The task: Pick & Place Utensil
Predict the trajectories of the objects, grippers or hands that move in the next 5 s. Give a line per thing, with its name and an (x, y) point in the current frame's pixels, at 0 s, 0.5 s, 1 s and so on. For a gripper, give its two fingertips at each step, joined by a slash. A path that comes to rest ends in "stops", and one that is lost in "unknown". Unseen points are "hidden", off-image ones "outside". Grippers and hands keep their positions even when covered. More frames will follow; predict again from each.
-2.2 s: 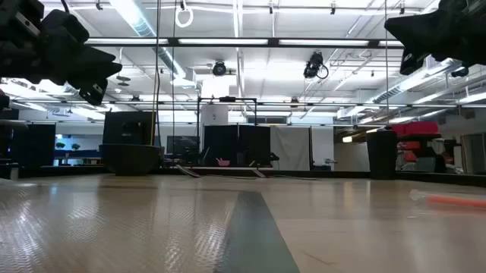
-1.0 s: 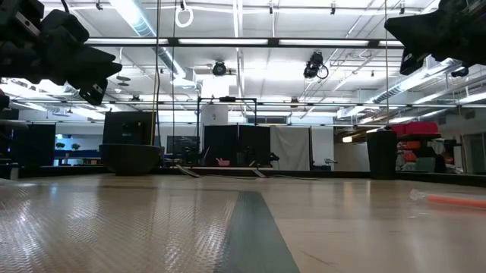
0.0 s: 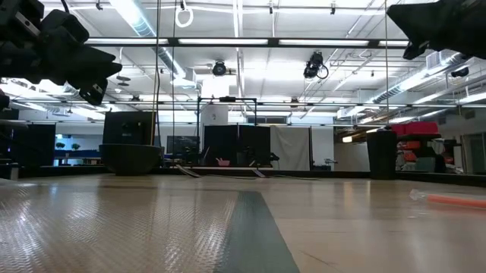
black cup: (382, 155) (382, 155) (382, 155) (382, 155) (382, 155) (382, 155) (384, 155) (385, 155) (385, 155) (377, 154) (349, 143)
robot's right gripper: (389, 9)/(388, 10) (380, 42)/(380, 43) (356, 69)/(358, 70) (359, 109)/(382, 115) (366, 136)/(400, 137) (367, 140)/(401, 140) (370, 141)/(403, 139) (369, 138)/(401, 137) (370, 139)/(399, 139) (366, 138)/(393, 137) (338, 126)/(363, 128)

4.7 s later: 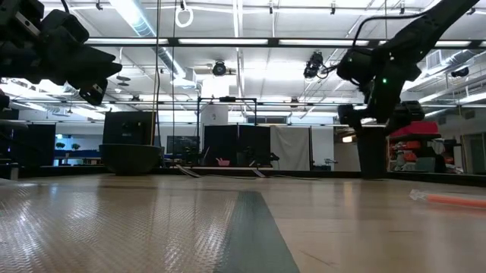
black cup: (371, 152) (334, 137) (271, 99) (215, 95) (213, 124) (211, 123) (210, 125) (214, 127) (217, 127) (208, 113) (200, 107)
robot's right gripper: (356, 135)/(383, 135) (322, 113)/(344, 117) (274, 60)/(283, 79) (216, 43)/(225, 71) (212, 71)/(222, 93) (211, 71)/(223, 94) (207, 71)/(221, 96) (199, 53)/(214, 87) (205, 66)/(217, 92) (203, 62)/(214, 87) (194, 46)/(204, 77)

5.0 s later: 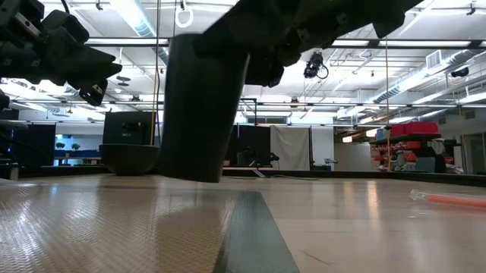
black cup: (200, 107) (196, 117) (192, 115) (194, 124) (194, 124) (194, 124) (195, 124) (196, 124) (197, 124) stops
clear placemat with gray border: (125, 224) (125, 224) (125, 224) (125, 224) (125, 224) (125, 224) (128, 224) (129, 224) (132, 224) (134, 224) (137, 224)
robot's right gripper: (194, 46)/(204, 77) (187, 58)/(198, 85) (187, 48)/(201, 80) (227, 67)/(234, 93) (253, 156)/(255, 163) (230, 206)/(243, 195) (281, 234)/(268, 208) (237, 189)/(238, 184) (266, 243)/(258, 218) (240, 208)/(246, 196) (293, 215)/(274, 203)

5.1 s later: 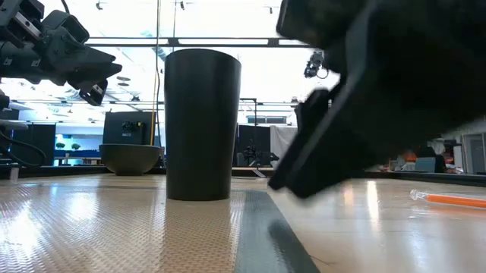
wrapped orange straw: (466, 202) (466, 202) (466, 202) (466, 202) (466, 202) (466, 202) (466, 202) (457, 182) (363, 58) (221, 14) (219, 21)
robot's right gripper: (283, 183)/(269, 183) (386, 113)/(369, 139) (482, 198)/(471, 188) (471, 217)/(468, 209) (470, 217)/(470, 215) (469, 217)/(469, 216) (470, 218)/(470, 216) (457, 195)/(457, 194) outside outside outside

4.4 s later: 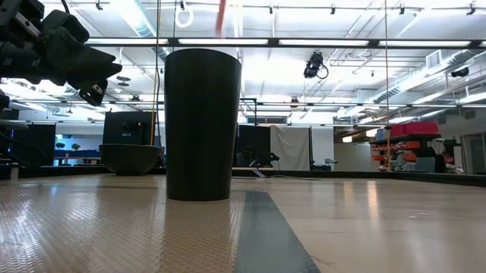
wrapped orange straw: (221, 12) (220, 20) (218, 27) (213, 99) stops
robot's left gripper: (120, 71)/(115, 64) (120, 71)/(115, 64) (120, 71)/(115, 64) (125, 45)/(120, 36) (134, 60)/(135, 55) (141, 96)/(150, 91) (136, 120)/(154, 117) (131, 145)/(148, 145) (131, 148)/(141, 149) (130, 149)/(134, 151) (131, 149)/(132, 150)

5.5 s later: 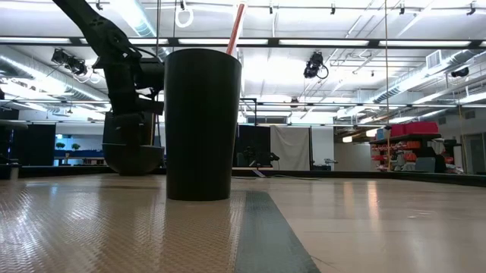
dark bowl: (133, 159) (133, 143) (121, 113) (68, 90) (22, 110) (5, 119) (5, 117) (4, 120) (2, 124) (1, 129) (0, 133)
robot's left gripper: (134, 151)/(134, 151) (137, 132)/(137, 132) (120, 101)/(120, 100) (38, 63)/(37, 62) outside outside outside outside outside outside outside
robot's right gripper: outside outside outside/(283, 6) outside/(283, 6) outside/(281, 4) stops

